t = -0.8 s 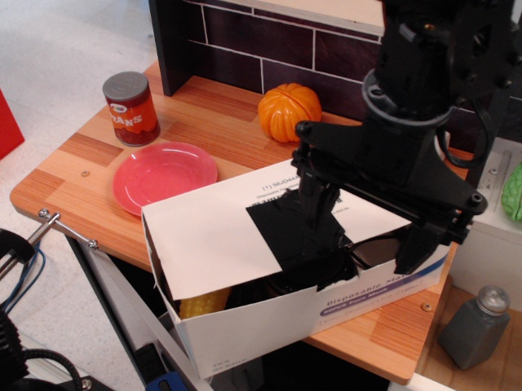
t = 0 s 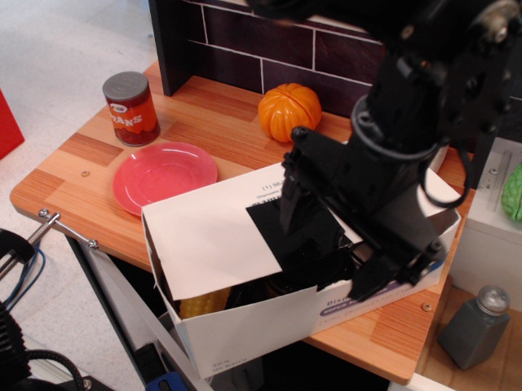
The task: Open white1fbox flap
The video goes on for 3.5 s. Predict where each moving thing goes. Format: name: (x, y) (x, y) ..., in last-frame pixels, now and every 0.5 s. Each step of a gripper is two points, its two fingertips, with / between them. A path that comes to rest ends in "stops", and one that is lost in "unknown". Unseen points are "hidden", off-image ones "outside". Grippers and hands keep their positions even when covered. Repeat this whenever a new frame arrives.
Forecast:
white box flap with black tape: (290, 209) (290, 211) (290, 209) (290, 206) (282, 190) (266, 154) (256, 112) (250, 105)
black robot gripper: (287, 233)/(356, 299) (250, 247)/(304, 318) (245, 228)/(294, 301) (246, 213)/(291, 286) (262, 161)/(299, 235) (288, 63)/(314, 136) (269, 0)/(290, 57) (210, 40)/(212, 109)

